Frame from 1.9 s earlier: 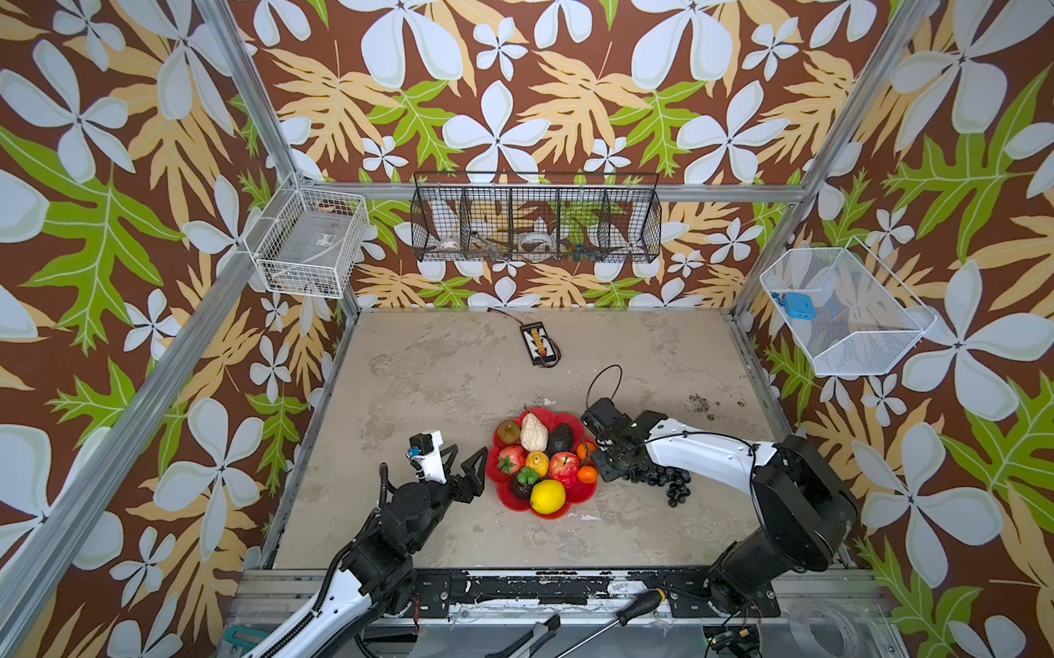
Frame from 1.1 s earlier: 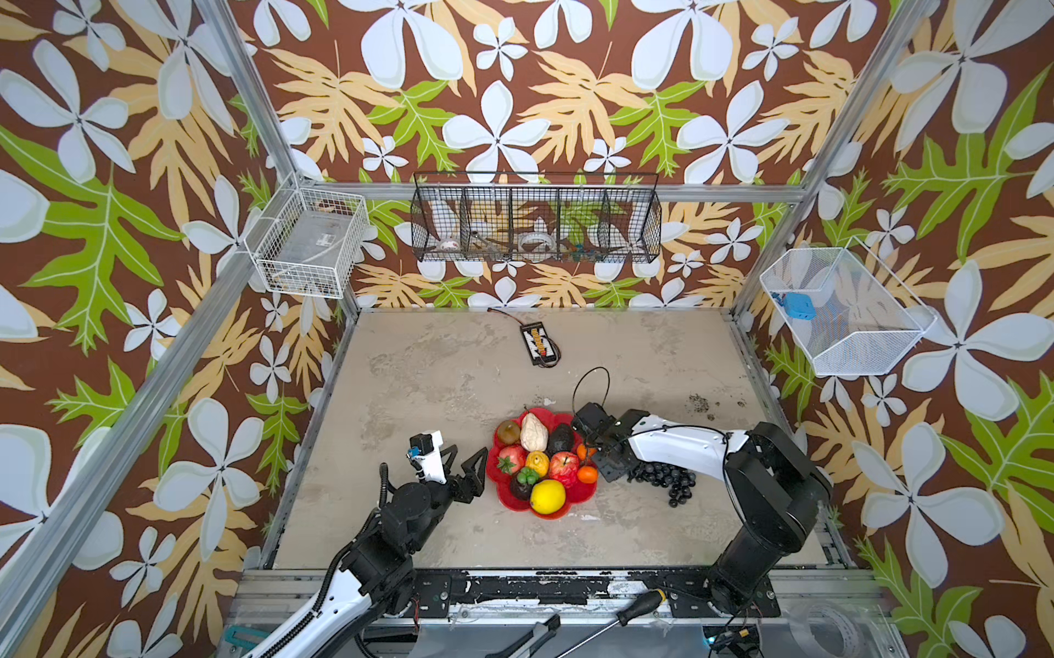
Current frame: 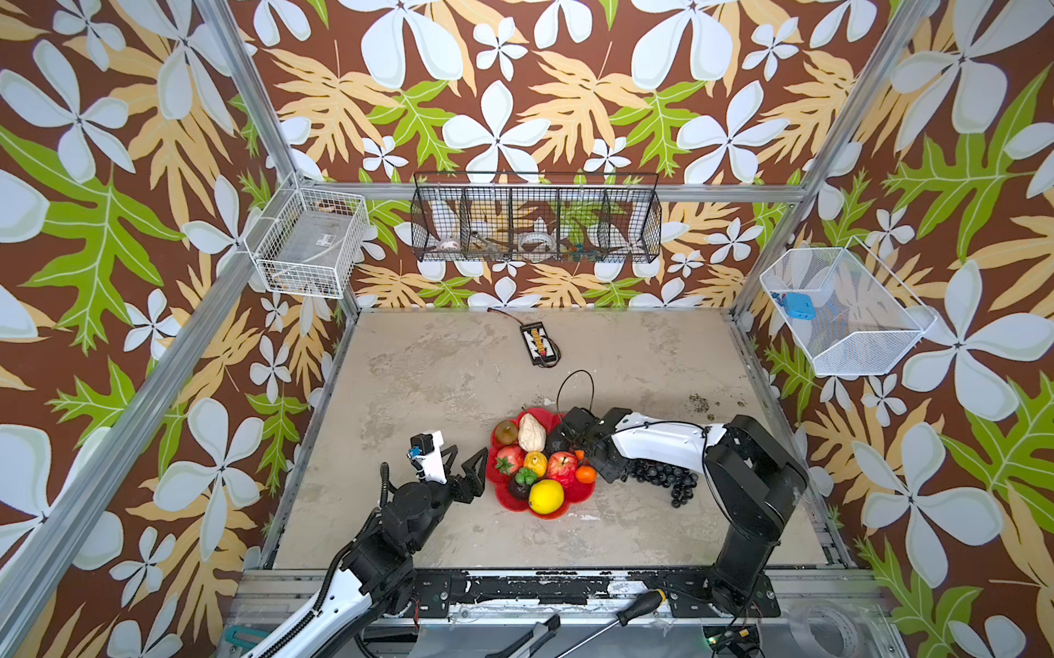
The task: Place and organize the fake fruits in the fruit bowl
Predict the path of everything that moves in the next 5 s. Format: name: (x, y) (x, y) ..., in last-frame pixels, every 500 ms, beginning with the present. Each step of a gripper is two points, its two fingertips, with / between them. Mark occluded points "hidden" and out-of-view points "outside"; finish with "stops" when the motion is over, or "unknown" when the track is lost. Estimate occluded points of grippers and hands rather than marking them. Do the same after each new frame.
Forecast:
yellow lemon: (545, 497) (539, 495) (533, 486) (526, 482) stops
brown-green fruit: (506, 433) (501, 432) (507, 421) (514, 415) stops
red strawberry: (509, 459) (504, 458) (505, 446) (507, 439) stops
dark mangosteen with green top: (522, 484) (516, 481) (513, 470) (511, 463) stops
robot's right gripper: (620, 463)/(628, 455) (617, 462)/(623, 455) (617, 460)/(624, 453) (614, 457)/(631, 443) (627, 450)/(669, 437) (633, 455)/(677, 450) (627, 460)/(670, 455) (626, 465)/(670, 460) (639, 482)/(685, 482) (643, 455)/(688, 455) (627, 457)/(667, 454)

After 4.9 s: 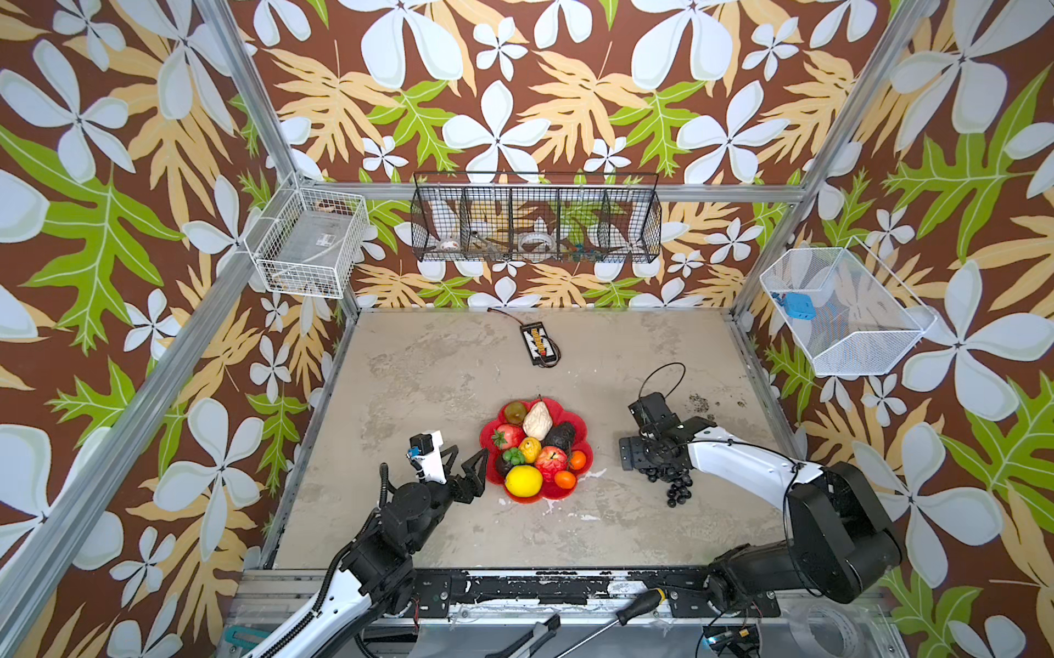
dark grape bunch: (664, 475) (660, 482) (658, 483) (653, 473) (635, 434) (582, 411) (561, 420) (552, 423) (554, 420) stops
robot's right gripper: (627, 456)/(667, 453) (616, 471)/(652, 467) (625, 467)/(643, 465) (621, 457)/(636, 456) (615, 427)/(630, 425) (565, 403)/(580, 397) (543, 418)/(558, 410) (531, 418)/(548, 410) (533, 413)/(553, 405) (530, 409)/(558, 398) (534, 407)/(566, 394)

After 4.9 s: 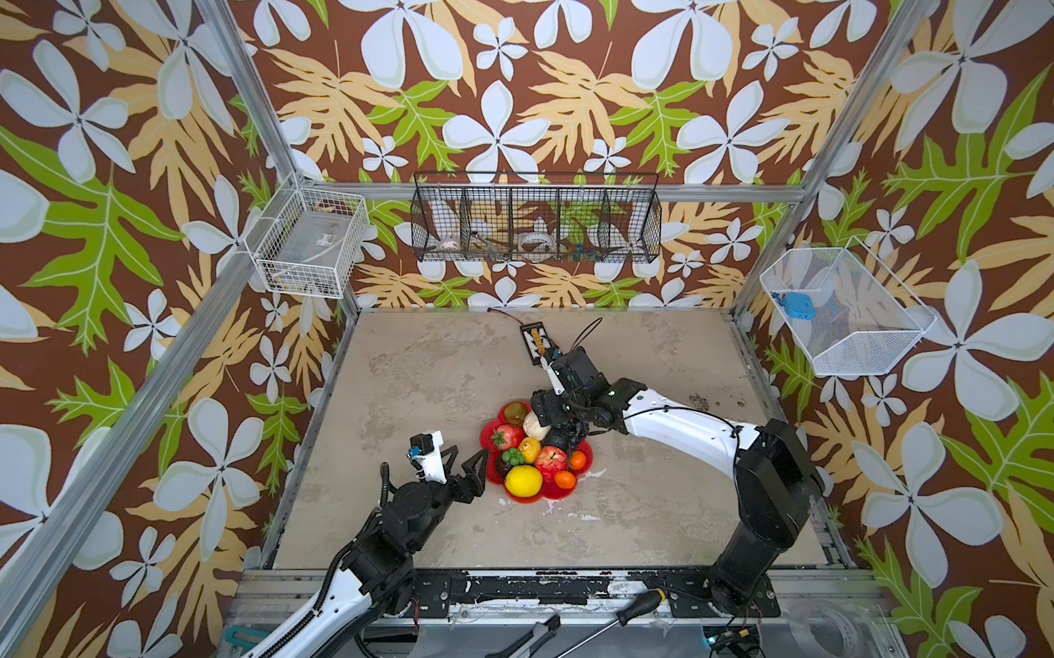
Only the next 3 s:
robot's left gripper: (457, 448)/(486, 450) (457, 448)/(486, 451) (445, 437)/(479, 436) (394, 427)/(437, 409) (367, 429)/(410, 409) (384, 415)/(428, 406) (381, 408)/(423, 396)
robot's right gripper: (532, 407)/(565, 395) (538, 402)/(570, 391) (582, 386)/(621, 373) (671, 389)/(719, 396) (678, 402)/(722, 409) (671, 407)/(715, 410) (673, 399)/(717, 403)

